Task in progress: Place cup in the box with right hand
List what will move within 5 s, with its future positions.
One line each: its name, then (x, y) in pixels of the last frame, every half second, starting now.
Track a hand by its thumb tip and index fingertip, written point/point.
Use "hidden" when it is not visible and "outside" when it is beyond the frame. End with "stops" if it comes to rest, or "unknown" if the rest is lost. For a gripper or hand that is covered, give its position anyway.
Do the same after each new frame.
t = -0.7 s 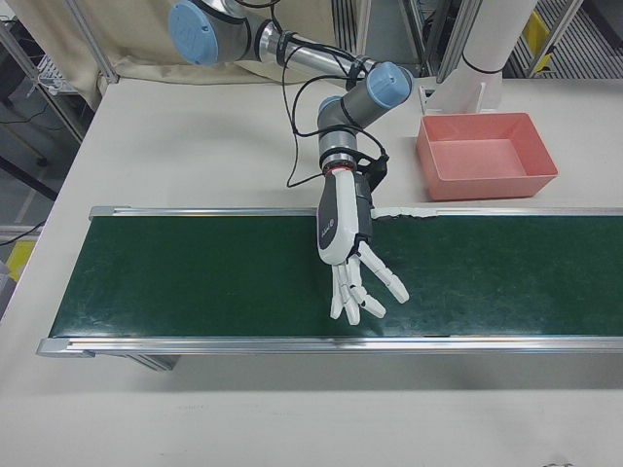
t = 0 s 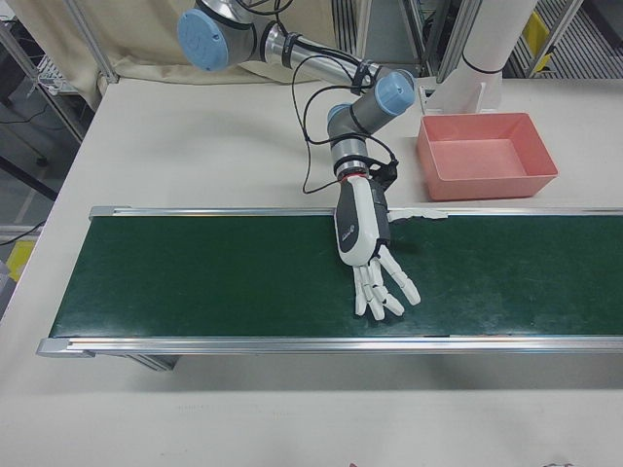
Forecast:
blue plastic cup: hidden hidden hidden (592, 249) (558, 249) (524, 249) (489, 249) (453, 248) (426, 241) (459, 193) (492, 145)
white robot hand: (446, 215)/(417, 302) (447, 218)/(420, 300) (449, 221)/(422, 299) (451, 224)/(425, 298) (456, 221)/(434, 294) (462, 218)/(443, 289) (456, 219)/(442, 289) (446, 222)/(436, 290) (441, 219)/(435, 285) (470, 170)/(475, 235) (500, 121)/(515, 186)

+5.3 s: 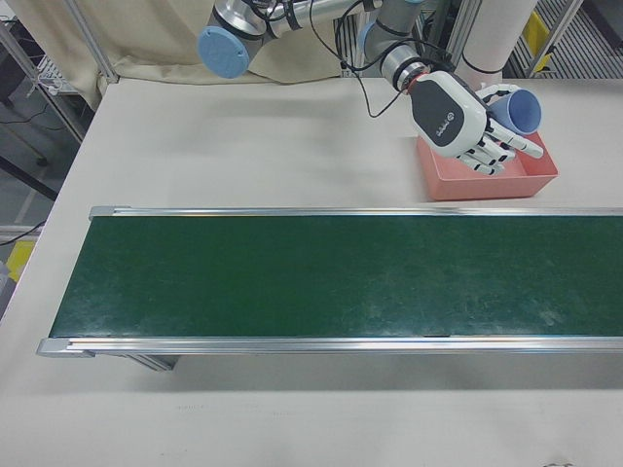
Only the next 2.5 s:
blue plastic cup: (513, 114) (457, 145) (455, 143) stops
white robot hand: (519, 90)/(541, 154) (524, 76)/(538, 145) (491, 80)/(501, 165) (458, 85)/(463, 184) (337, 104)/(320, 218) (243, 120)/(208, 243)

